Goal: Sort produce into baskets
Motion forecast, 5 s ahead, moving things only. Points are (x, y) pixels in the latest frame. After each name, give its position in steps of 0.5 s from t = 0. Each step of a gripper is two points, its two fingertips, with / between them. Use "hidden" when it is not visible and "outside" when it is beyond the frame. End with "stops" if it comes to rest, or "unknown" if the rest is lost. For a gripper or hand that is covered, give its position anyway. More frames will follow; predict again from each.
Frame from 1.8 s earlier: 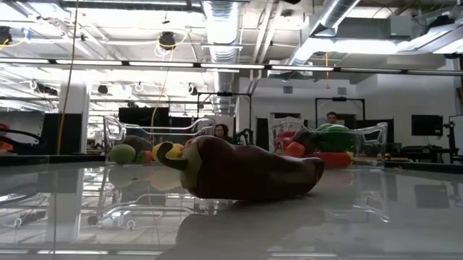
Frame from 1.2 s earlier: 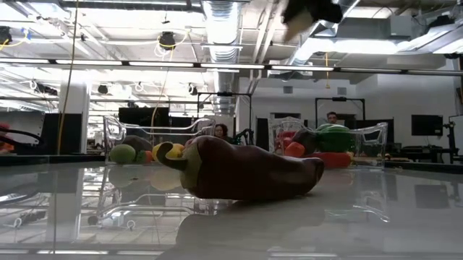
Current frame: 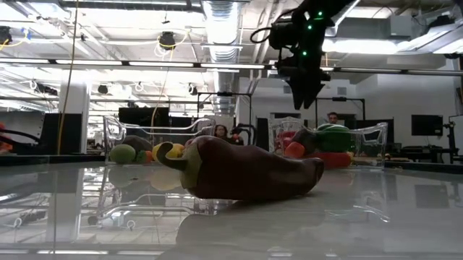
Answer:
dark red chili pepper: (245, 170) (245, 170) (245, 170) (245, 170) (245, 170) (245, 170) (251, 169) (286, 162) (321, 156) (326, 97) (334, 81)
robot's left gripper: outside (210, 5)/outside outside (169, 6)/outside (168, 3)/outside (168, 4)/outside (165, 9)/outside (161, 14)/outside (164, 7)/outside outside (138, 4)/outside
robot's right gripper: (298, 110)/(307, 110) (278, 68)/(284, 79) (246, 11)/(245, 37) (213, 23)/(212, 73) (163, 18)/(174, 68) (188, 42)/(192, 89) (221, 139)/(203, 148) (246, 173)/(227, 174) (256, 171)/(246, 174) (307, 112)/(302, 113) (317, 87)/(321, 85)

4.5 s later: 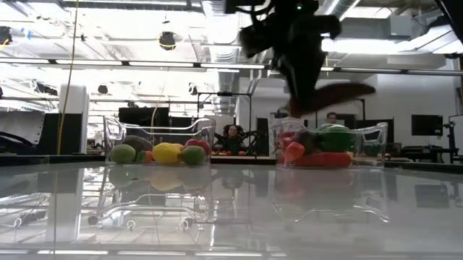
dark red chili pepper: (326, 97) (334, 81) (344, 98) hidden hidden hidden hidden hidden hidden hidden hidden
robot's left gripper: outside (138, 4)/outside (115, 32)/(114, 6) (108, 26)/(106, 2) (103, 59)/(103, 37) (108, 58)/(106, 33) (106, 68)/(106, 45) (107, 65)/(106, 40) (92, 93)/(96, 72) (86, 104)/(92, 84) (88, 103)/(95, 87)
robot's right gripper: (307, 112)/(302, 113) (317, 87)/(321, 85) (333, 100)/(338, 96) (314, 78)/(325, 79) (318, 56)/(331, 64) (344, 42)/(349, 56) (349, 55)/(350, 63) (347, 49)/(347, 50) (347, 64)/(347, 67) (348, 105)/(349, 107) (353, 119)/(354, 121)

